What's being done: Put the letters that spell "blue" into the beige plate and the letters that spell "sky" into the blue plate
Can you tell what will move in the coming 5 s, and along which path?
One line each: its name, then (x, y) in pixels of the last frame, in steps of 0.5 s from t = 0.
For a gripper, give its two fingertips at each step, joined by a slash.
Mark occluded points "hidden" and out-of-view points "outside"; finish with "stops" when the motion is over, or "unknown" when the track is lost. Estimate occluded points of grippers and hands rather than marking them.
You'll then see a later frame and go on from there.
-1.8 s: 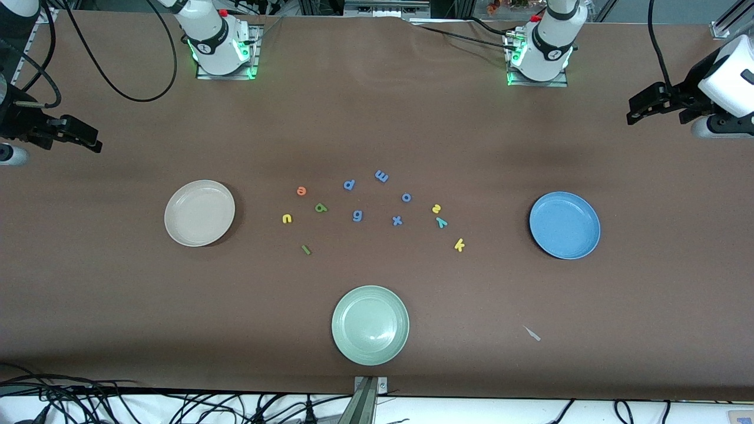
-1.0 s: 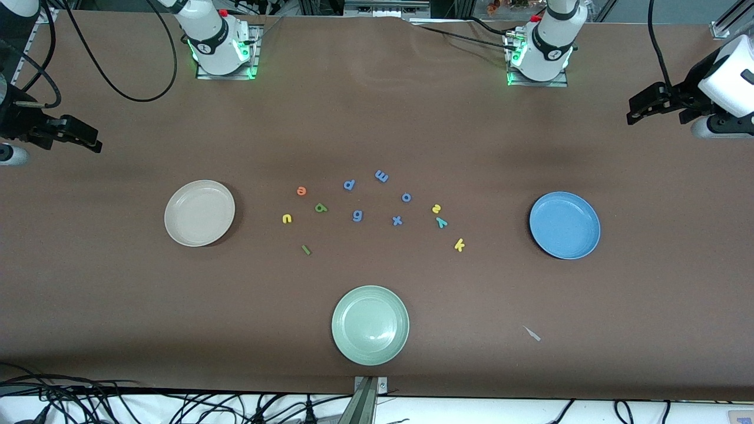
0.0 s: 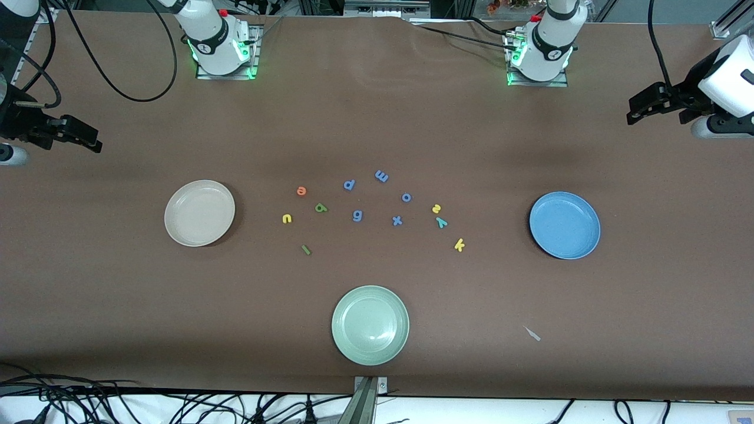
robot's left gripper: (629, 119)/(677, 119) (629, 119)/(677, 119) (629, 119)/(677, 119) (629, 119)/(677, 119) (629, 119)/(677, 119) (629, 119)/(677, 119) (622, 118)/(670, 119) (623, 119)/(671, 119) (623, 118)/(671, 118) (611, 118)/(659, 119) (568, 155)/(611, 159)

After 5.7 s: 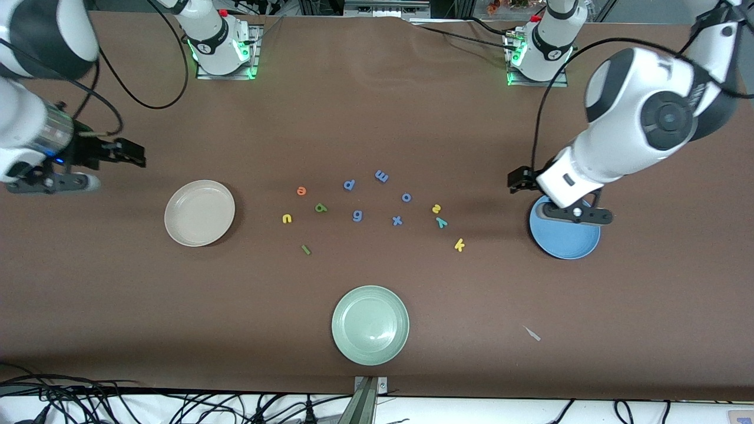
robot's left gripper: (512, 189)/(551, 194) (466, 198)/(500, 205) (457, 225)/(488, 231) (449, 240)/(479, 246) (446, 245)/(469, 249) (450, 248)/(462, 250) (447, 246)/(463, 249) (450, 247)/(453, 248) (450, 248)/(461, 250) (449, 243)/(474, 247) (446, 231)/(469, 235)
robot's right gripper: (101, 167)/(143, 165) (176, 217)/(212, 211) (232, 234)/(264, 229) (260, 227)/(291, 224) (268, 222)/(296, 219) (281, 221)/(291, 220) (263, 221)/(271, 220) (211, 215)/(220, 213) (199, 211)/(216, 207) (234, 202)/(266, 203) (270, 192)/(299, 201)

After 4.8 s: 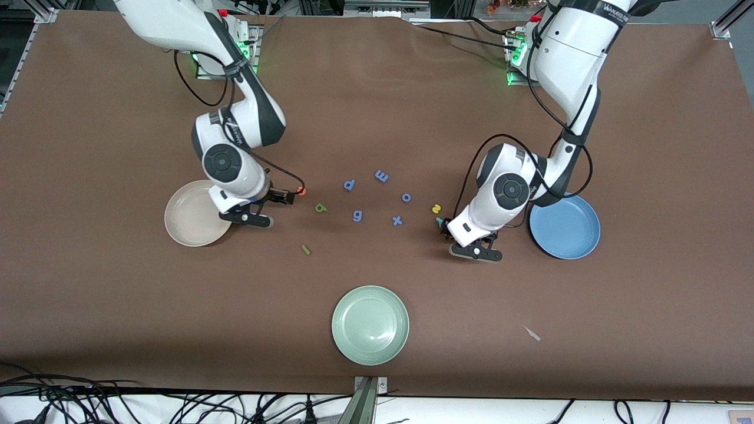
orange letter e: (302, 191) hidden hidden hidden hidden hidden (203, 213) hidden (201, 216) stops
yellow letter k: hidden hidden hidden hidden hidden (529, 223) (545, 218) stops
robot's left gripper: (447, 235)/(472, 239) (447, 230)/(469, 235) (449, 231)/(468, 235) (452, 233)/(464, 235) (453, 233)/(464, 235) (497, 229)/(509, 231) (541, 211)/(553, 215) (536, 210)/(560, 219) (478, 206)/(502, 210) (438, 213)/(461, 209) (427, 226)/(447, 218)
robot's right gripper: (255, 196)/(286, 202) (281, 188)/(309, 197) (286, 186)/(313, 194) (295, 189)/(308, 193) (296, 192)/(304, 194) (238, 201)/(248, 201) (192, 207)/(204, 206) (213, 215)/(245, 207) (255, 233)/(286, 220) (277, 247)/(305, 232) (292, 253)/(319, 238)

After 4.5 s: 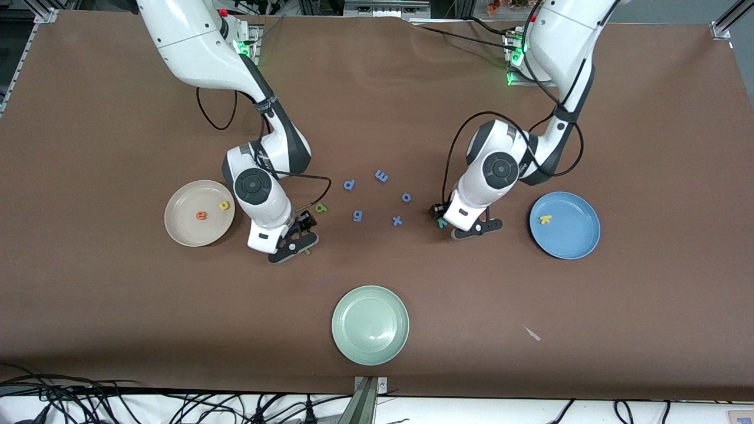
green letter l: (306, 250) hidden hidden hidden hidden hidden hidden hidden hidden (210, 211) (210, 211)
teal letter y: (442, 223) hidden hidden hidden hidden hidden hidden hidden hidden (558, 224) (558, 224)
robot's left gripper: (437, 215)/(460, 210) (426, 227)/(447, 218) (430, 226)/(445, 221) (434, 224)/(442, 222) (464, 226)/(472, 225) (536, 217)/(544, 218) (560, 217)/(573, 221) (514, 215)/(537, 223) (422, 196)/(445, 202) (425, 200)/(449, 206) (426, 203)/(449, 209)
robot's right gripper: (278, 247)/(306, 232) (292, 254)/(319, 238) (293, 256)/(319, 241) (303, 249)/(309, 246) (291, 241)/(294, 240) (220, 225)/(223, 224) (199, 211)/(204, 209) (219, 211)/(247, 205) (257, 209)/(289, 210) (292, 211)/(322, 217) (305, 209)/(334, 217)

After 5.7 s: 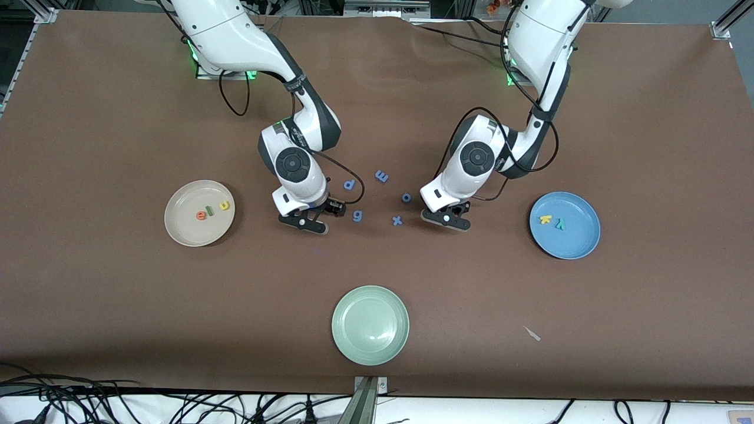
robot's left gripper: (433, 208)/(442, 211) (461, 223)/(468, 225) (550, 223)/(557, 225) (567, 219)/(584, 226) (569, 208)/(599, 219) (583, 169)/(620, 182) (625, 102)/(672, 115) (619, 102)/(666, 110) (619, 109)/(665, 113) stops
robot's right gripper: (312, 207)/(336, 214) (316, 208)/(332, 212) (318, 209)/(329, 212) (299, 210)/(311, 213) (232, 215)/(245, 216) (190, 211)/(204, 213) (184, 209)/(217, 212) (186, 205)/(221, 207) (164, 192)/(201, 193) (108, 166)/(149, 165) (56, 143)/(101, 144)

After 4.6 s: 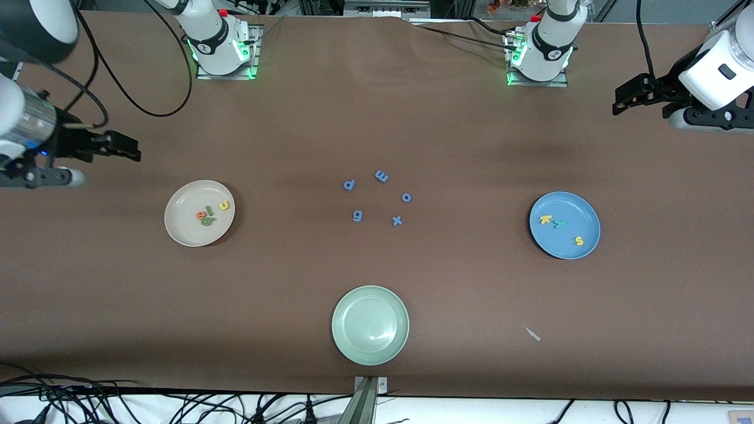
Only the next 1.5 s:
robot's right gripper: (96, 159)/(139, 158) (50, 142)/(95, 145) (40, 145)/(84, 150) (44, 146)/(88, 150)

